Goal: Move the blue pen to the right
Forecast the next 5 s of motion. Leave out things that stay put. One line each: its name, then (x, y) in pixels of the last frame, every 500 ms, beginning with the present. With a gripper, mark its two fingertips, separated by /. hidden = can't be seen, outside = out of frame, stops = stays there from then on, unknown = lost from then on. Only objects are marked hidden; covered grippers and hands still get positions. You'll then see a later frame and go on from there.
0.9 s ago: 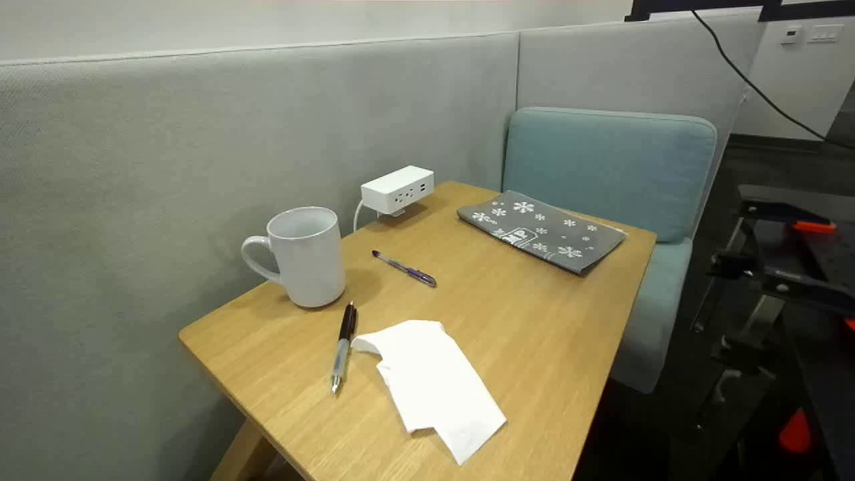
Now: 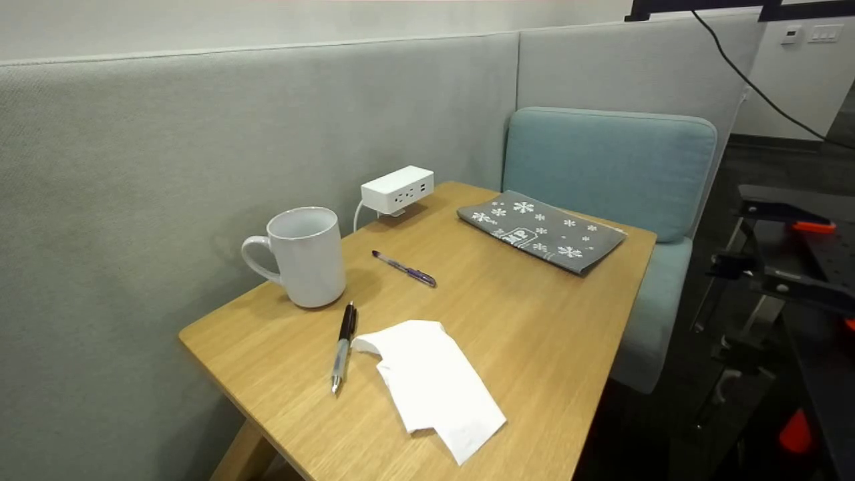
blue pen: (405, 269) (405, 269) (405, 269) (405, 269) (405, 269) (405, 269) (405, 269) (405, 269) (405, 269) (406, 267) (419, 252)
gripper: outside (559, 36)/(548, 33) (533, 70)/(517, 71) (502, 101)/(476, 101) (462, 167)/(429, 177) (443, 204)/(411, 220) (429, 223)/(398, 242) (418, 234)/(387, 256) (412, 241)/(382, 264) (400, 250)/(383, 264) (391, 255)/(387, 258)

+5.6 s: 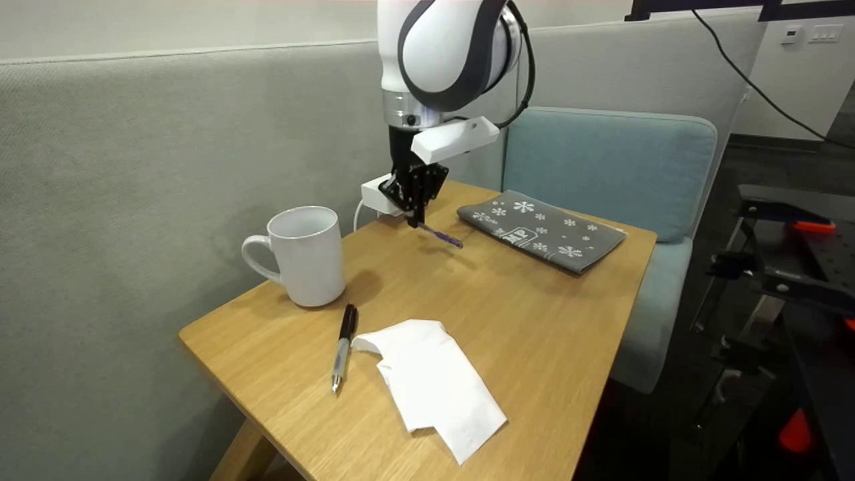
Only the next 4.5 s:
blue pen: (434, 232) (474, 196) (489, 175) (483, 153) (478, 159) (473, 168) (464, 185) (456, 196) stops
gripper: (417, 224)/(413, 226) (464, 186)/(459, 187) (488, 168)/(483, 167) (486, 151)/(482, 149) (487, 152)/(483, 151) (479, 164)/(475, 163) (468, 182)/(464, 180) (467, 190)/(455, 186) (477, 176)/(446, 162) (507, 141)/(469, 125)

